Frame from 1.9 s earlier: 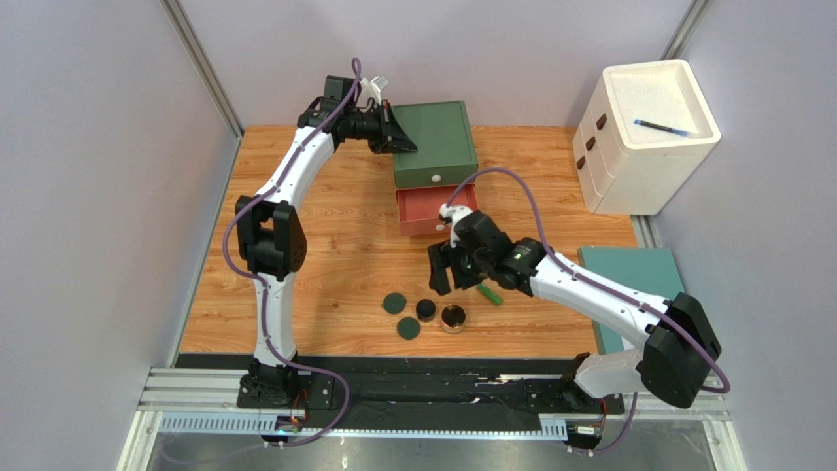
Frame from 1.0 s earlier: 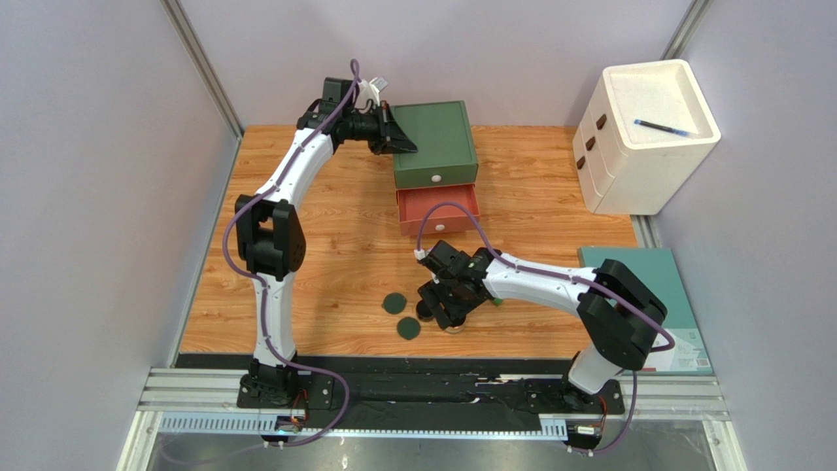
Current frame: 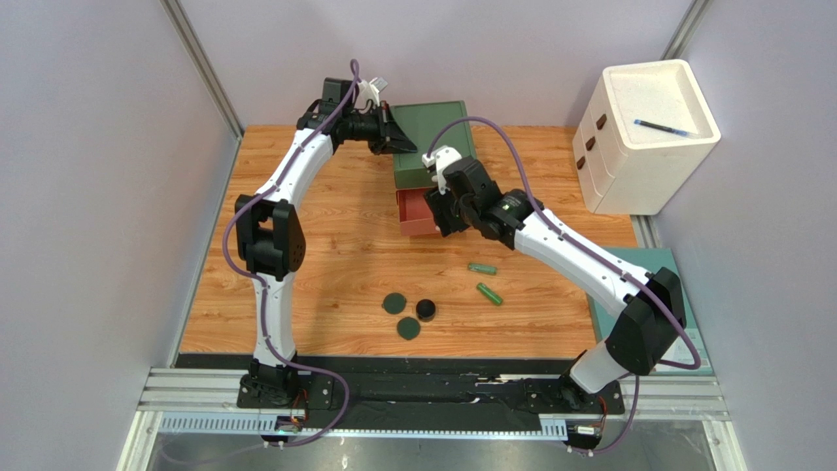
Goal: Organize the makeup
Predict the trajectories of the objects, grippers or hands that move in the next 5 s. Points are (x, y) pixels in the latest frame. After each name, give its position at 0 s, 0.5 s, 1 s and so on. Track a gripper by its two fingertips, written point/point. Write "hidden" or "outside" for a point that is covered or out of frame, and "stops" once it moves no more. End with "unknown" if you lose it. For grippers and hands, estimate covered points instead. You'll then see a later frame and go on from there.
small black jar: (425, 310) (425, 310) (425, 310) (425, 310) (425, 310) (425, 310) hidden hidden hidden hidden (412, 218)
robot's right gripper: (442, 219)/(460, 208) (448, 199)/(466, 189) (447, 205)/(481, 186) (420, 292)/(439, 264) (415, 315)/(431, 288) (420, 318)/(428, 305) (414, 287)/(422, 274) (403, 215)/(415, 203) (403, 208)/(429, 184) (402, 240)/(422, 215) (410, 320)/(418, 295)

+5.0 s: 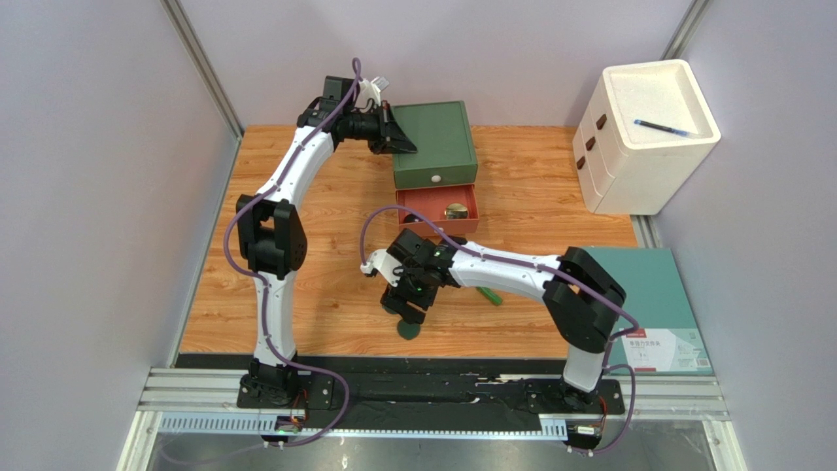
dark green round puff: (408, 327) (408, 327) (403, 326) hidden hidden hidden (430, 217) (430, 217) (430, 217) (430, 217) hidden
robot's right gripper: (409, 321)/(418, 297) (406, 337)/(413, 315) (407, 329)/(407, 329) (410, 238)/(410, 238) (421, 205)/(437, 189) (410, 237)/(427, 216) (387, 305)/(397, 282) (395, 304)/(395, 303) (401, 271)/(401, 271) (413, 199)/(420, 193) (418, 212)/(431, 200)

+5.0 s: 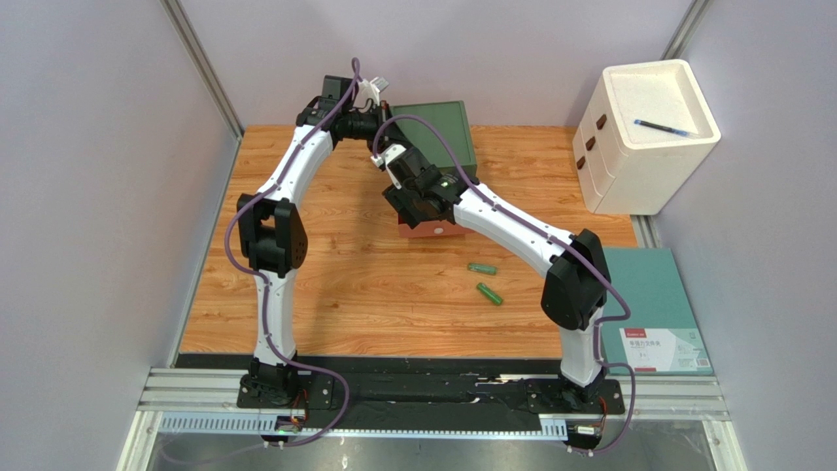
red drawer: (437, 211) (437, 211) (437, 209) (436, 204) (433, 187) stops
robot's right gripper: (415, 214)/(433, 199) (440, 220)/(440, 220) (445, 243)/(445, 243) (447, 230)/(447, 230) (439, 200)/(439, 200) (439, 213)/(444, 227) (435, 214)/(436, 226) (436, 211)/(435, 221) stops

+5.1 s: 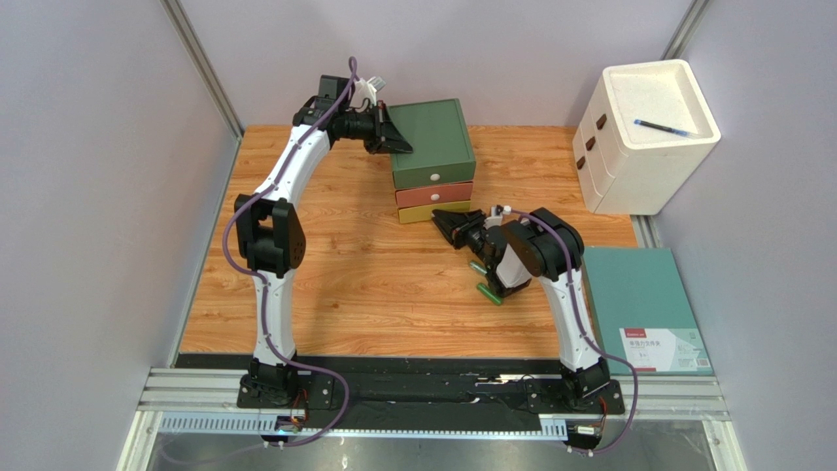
green lip balm tube: (483, 268) (484, 271) (485, 273) (485, 273) (485, 273) (486, 273) (488, 271) (489, 267) hidden (452, 218) (445, 220)
yellow drawer: (434, 204) (436, 213) (437, 221) stops
robot's right gripper: (437, 214)/(437, 217) (440, 226)/(440, 228) (439, 234)/(439, 240) (433, 204)/(446, 211) (479, 277)/(500, 271) (485, 282)/(505, 275) (489, 276)/(490, 275) (485, 244)/(487, 244) (463, 220)/(464, 219) (449, 214)/(461, 212) (455, 226)/(472, 223)

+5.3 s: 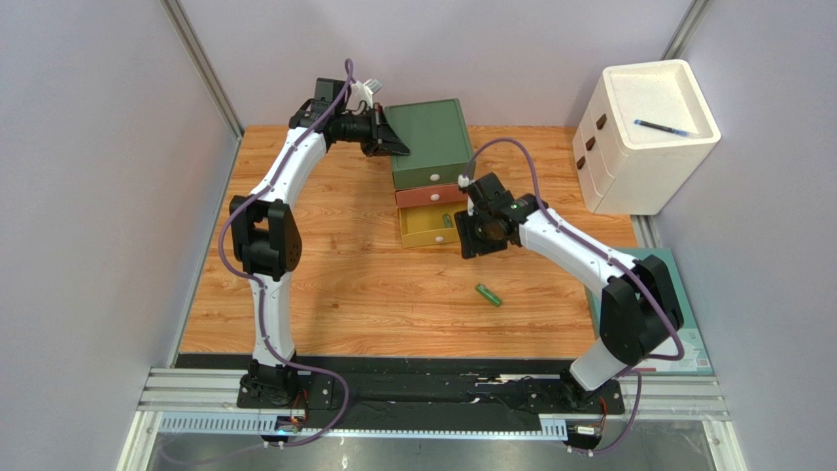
green lip balm tube: (488, 294) hidden hidden (519, 228) (523, 215) (525, 219) (527, 238) (525, 263) (523, 284) (519, 307) (513, 330)
robot's right gripper: (465, 257)/(481, 253) (473, 301)/(490, 296) (479, 300)/(496, 294) (493, 245)/(518, 242) (512, 186)/(512, 186) (522, 209)/(522, 209) (522, 194)/(531, 196) (509, 233)/(531, 245) (516, 259)/(520, 262) (516, 310)/(516, 310) (520, 312)/(520, 312)

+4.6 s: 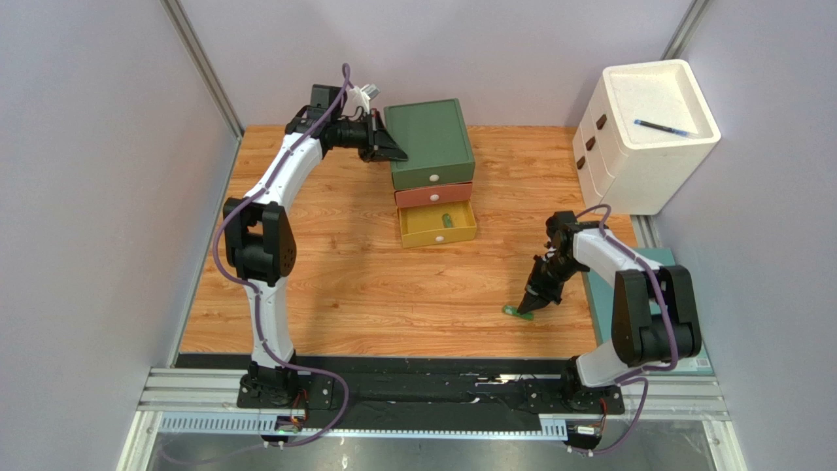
green lip balm tube: (518, 313) (512, 336) (505, 358) (502, 362) (502, 362) (502, 362) (502, 362) (502, 362) (501, 367) stops
robot's left gripper: (406, 158)/(406, 158) (406, 158)/(406, 158) (404, 157)/(404, 157) (388, 136)/(388, 136) (393, 174)/(401, 175) (444, 316)/(453, 328) (484, 342)/(492, 357) (509, 354)/(513, 364) (506, 363)/(510, 373) (507, 364)/(510, 375) (507, 368)/(507, 368)
robot's right gripper: (519, 311)/(519, 311) (515, 303)/(515, 303) (493, 295)/(505, 297) (481, 247)/(519, 252) (497, 243)/(532, 256) (522, 206)/(550, 230) (542, 186)/(561, 216) (555, 177)/(570, 209) stops

